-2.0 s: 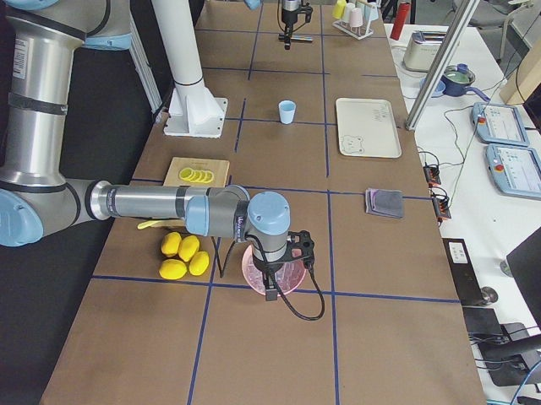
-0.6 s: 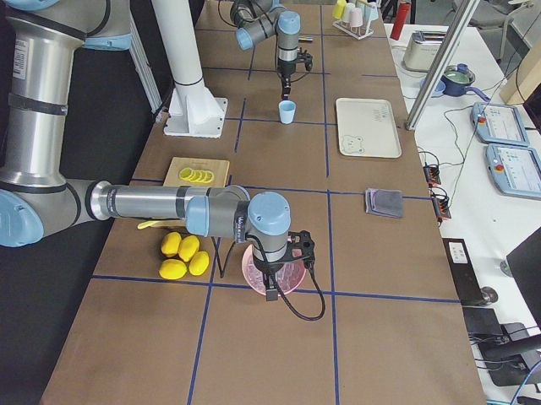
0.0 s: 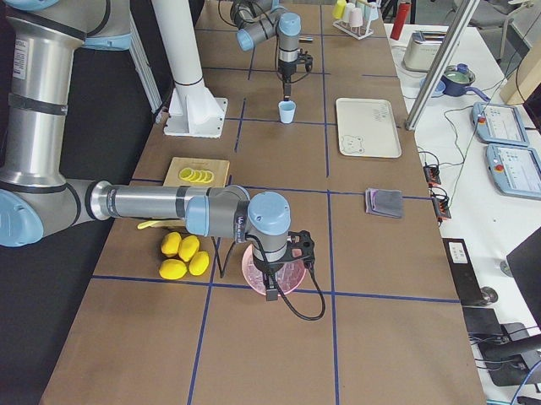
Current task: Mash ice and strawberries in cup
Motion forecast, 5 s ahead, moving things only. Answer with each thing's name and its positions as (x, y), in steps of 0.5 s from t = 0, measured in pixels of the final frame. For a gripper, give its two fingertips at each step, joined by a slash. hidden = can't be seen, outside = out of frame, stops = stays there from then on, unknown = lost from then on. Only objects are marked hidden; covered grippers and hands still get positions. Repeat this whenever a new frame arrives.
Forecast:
steel muddler with black tip: (296, 38) (296, 38) (296, 38) (296, 38) (296, 38) (296, 38) (296, 38) (296, 38) (296, 38) (302, 33) (311, 26)
robot's left gripper: (284, 90)/(284, 102) (293, 70)/(291, 81) (307, 34)/(303, 43) (303, 22)/(299, 30) (304, 29)/(299, 37) (302, 32)/(299, 39) (302, 35)/(300, 42) (302, 35)/(301, 42) (302, 39)/(301, 41) (306, 36)/(305, 38) (326, 22)/(324, 24)

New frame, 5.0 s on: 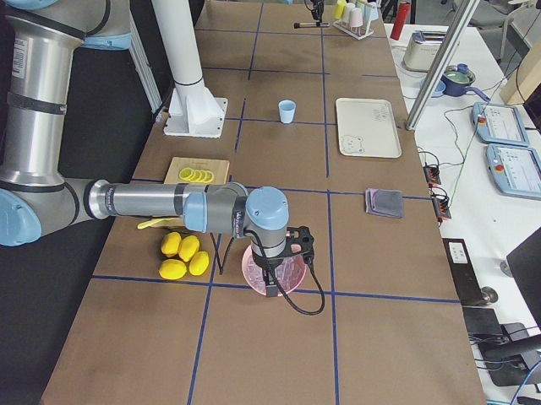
steel muddler with black tip: (312, 25) (316, 31) (319, 36) (316, 46) (306, 61) (296, 75) (295, 80) (299, 79) (302, 78) (304, 68) (306, 58)
robot's left gripper: (328, 21)/(326, 23) (342, 15)/(339, 16) (334, 29)/(329, 30) (318, 40)/(312, 40) (301, 52)/(295, 53) (296, 71)/(290, 71) (293, 81)/(288, 81) (291, 84)/(285, 85) (306, 70)/(300, 71) (315, 57)/(310, 58) (311, 56)/(307, 58)

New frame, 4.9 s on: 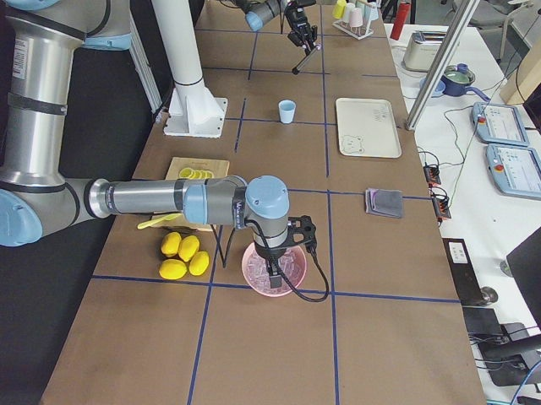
steel muddler with black tip: (306, 60) (304, 48) (303, 36) (300, 32) (297, 36) stops
robot's left gripper: (312, 55)/(308, 57) (310, 55)/(307, 58) (312, 35)/(312, 39) (306, 31)/(306, 34) (303, 35)/(303, 38) (301, 40)/(300, 43) (301, 36)/(300, 42) (306, 23)/(304, 31) (309, 6)/(307, 13) outside outside

